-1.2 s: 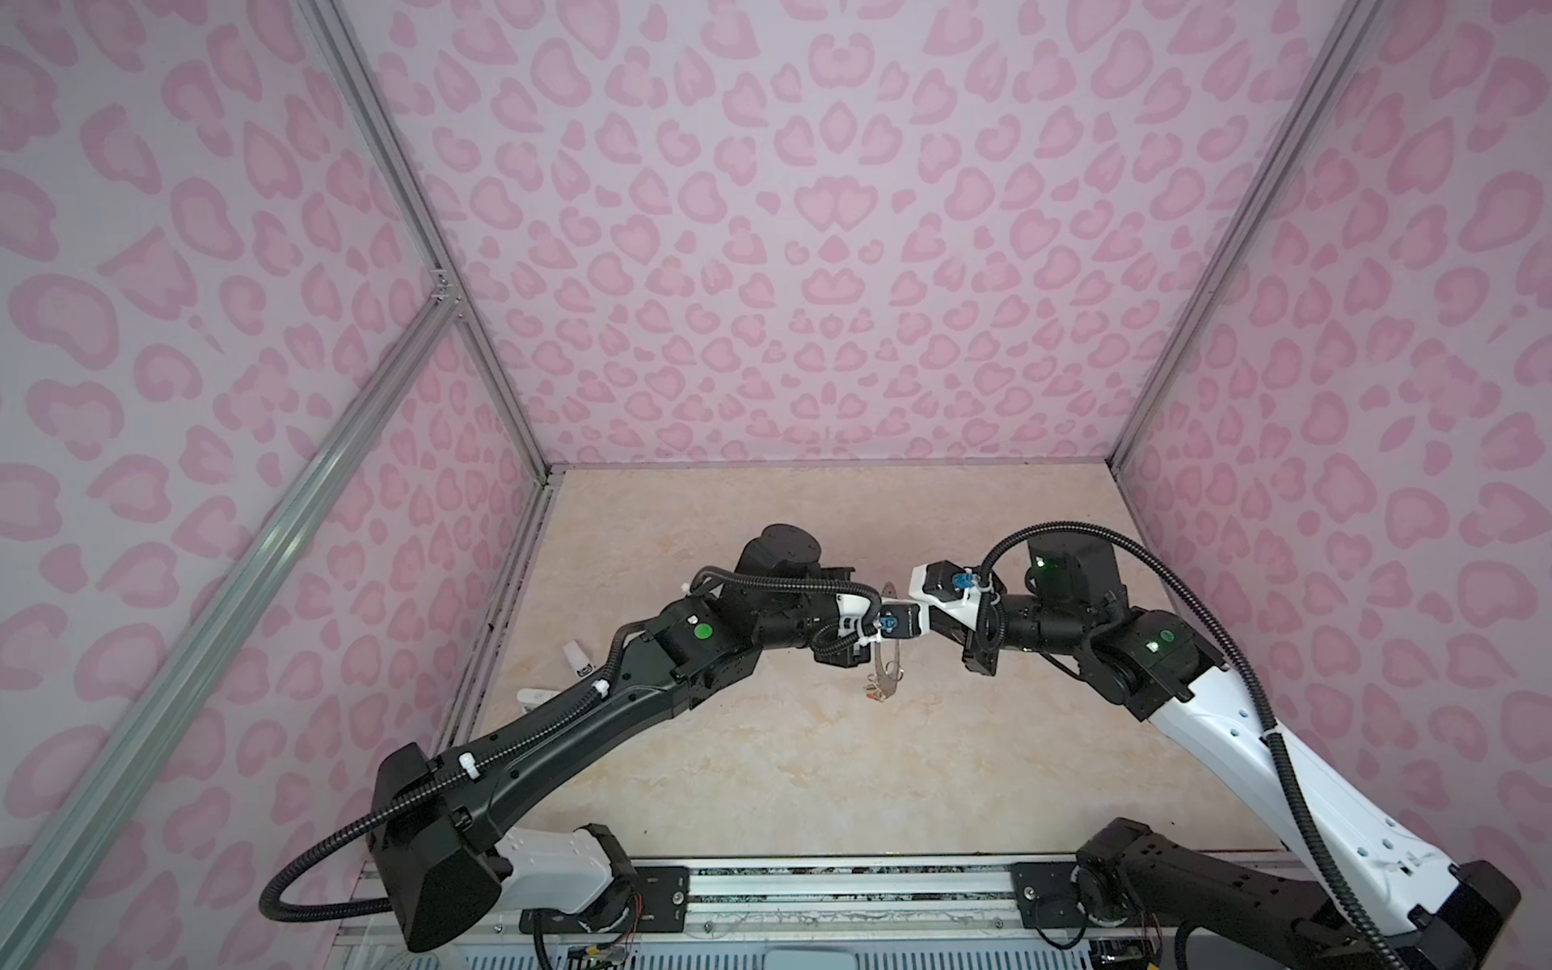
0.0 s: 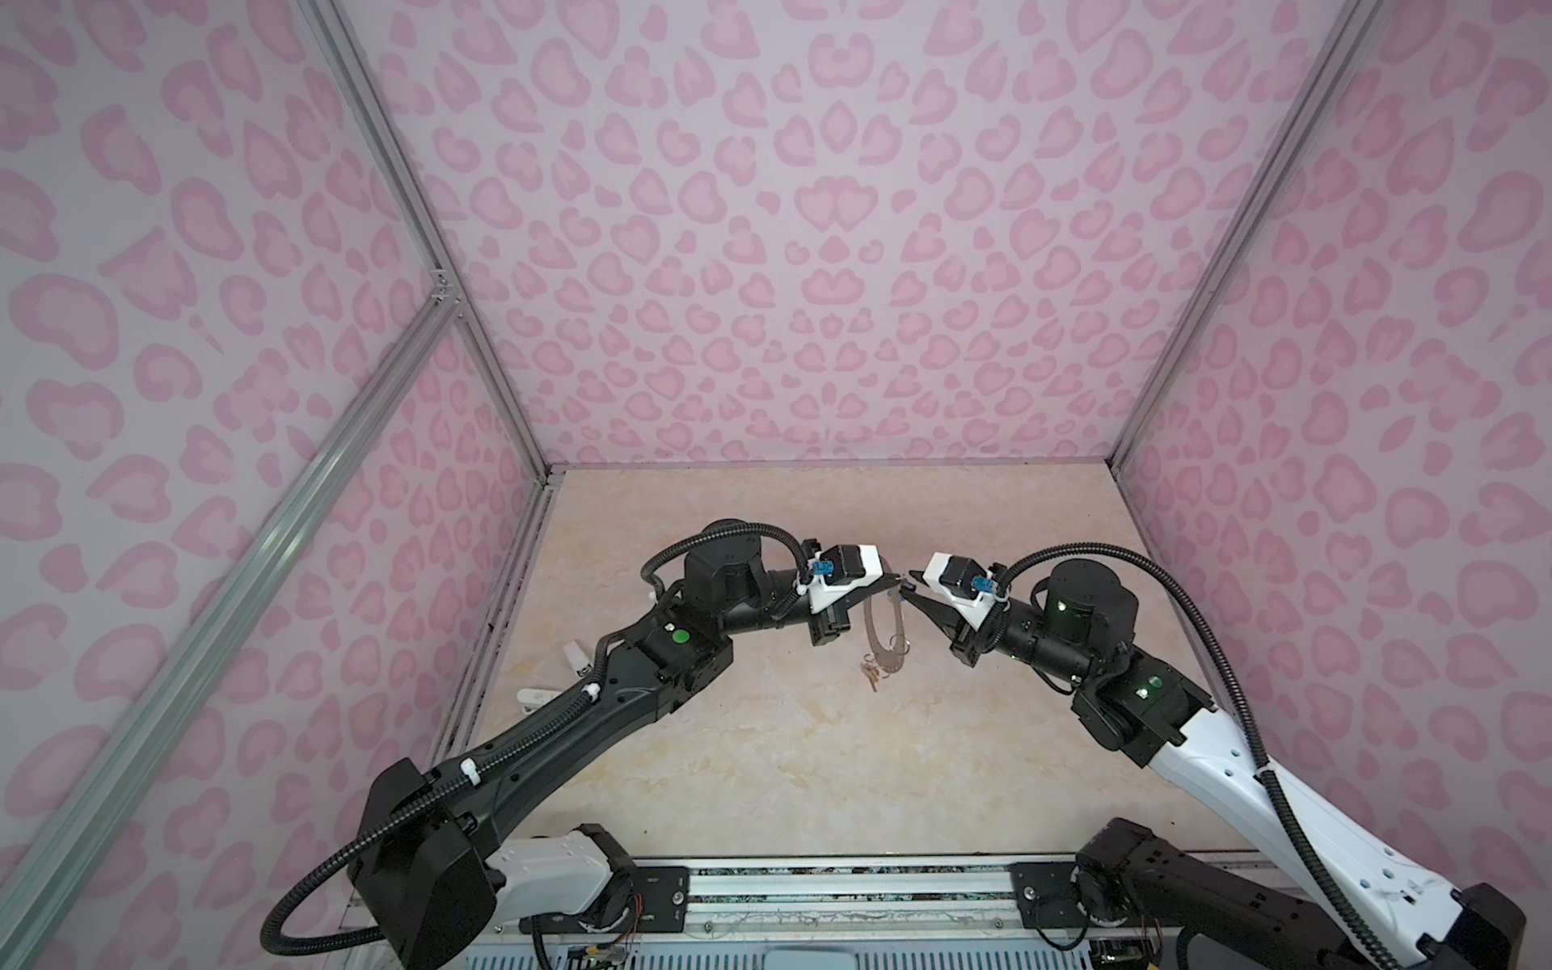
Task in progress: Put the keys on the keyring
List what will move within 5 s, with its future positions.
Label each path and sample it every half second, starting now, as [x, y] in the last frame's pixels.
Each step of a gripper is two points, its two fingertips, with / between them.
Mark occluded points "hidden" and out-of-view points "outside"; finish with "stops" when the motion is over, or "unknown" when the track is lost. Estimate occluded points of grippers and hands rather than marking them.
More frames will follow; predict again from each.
large flat metal keyring: [885, 628] [881, 620] [882, 614] [872, 613] [882, 622] [886, 627] [857, 630] [818, 632] [810, 635] [841, 646] [859, 650]
key with red tag: [873, 674] [862, 661] [878, 647] [868, 652] [887, 669] [892, 665] [863, 670] [828, 682] [820, 681] [827, 671] [833, 663]
robot's left gripper: [898, 579]/[898, 580] [894, 570]/[894, 570] [891, 562]/[891, 562] [889, 563]/[889, 564] [894, 575]/[894, 576] [885, 577]/[885, 577] [797, 557]/[814, 579] [720, 552]/[743, 571] [733, 563]/[754, 581] [753, 557]/[771, 575] [757, 563]/[774, 581]
robot's right gripper: [902, 590]/[910, 574] [898, 579]/[898, 578] [890, 583]/[891, 582] [909, 575]/[909, 574] [911, 568]/[911, 567] [913, 575]/[913, 574] [877, 604]/[877, 603] [804, 616]/[805, 616] [853, 608]/[853, 607] [907, 634]/[907, 634] [929, 633]/[929, 633]

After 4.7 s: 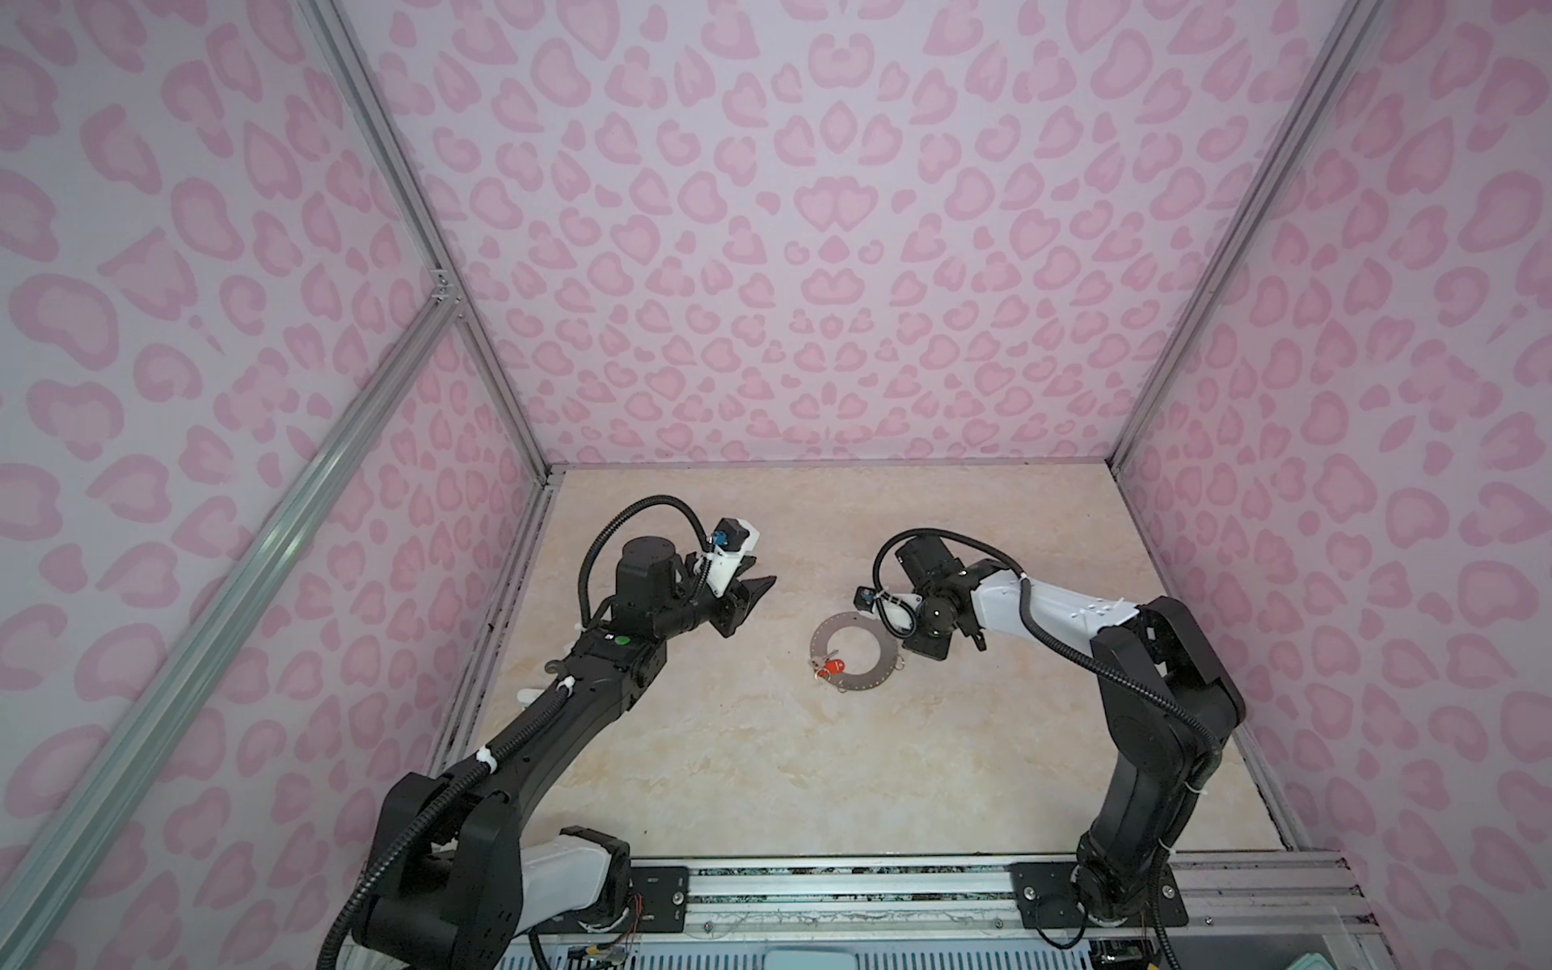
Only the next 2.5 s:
robot's left gripper: [756, 561]/[773, 579] [757, 563]/[774, 581] [725, 557]/[749, 574] [607, 583]/[664, 583] [617, 605]/[666, 606] [604, 595]/[661, 592]
robot's right gripper: [917, 634]/[917, 634] [933, 635]/[933, 634] [949, 655]/[969, 602] [1009, 619]/[1069, 606] [1006, 609]/[1063, 604] [1003, 590]/[1060, 584]

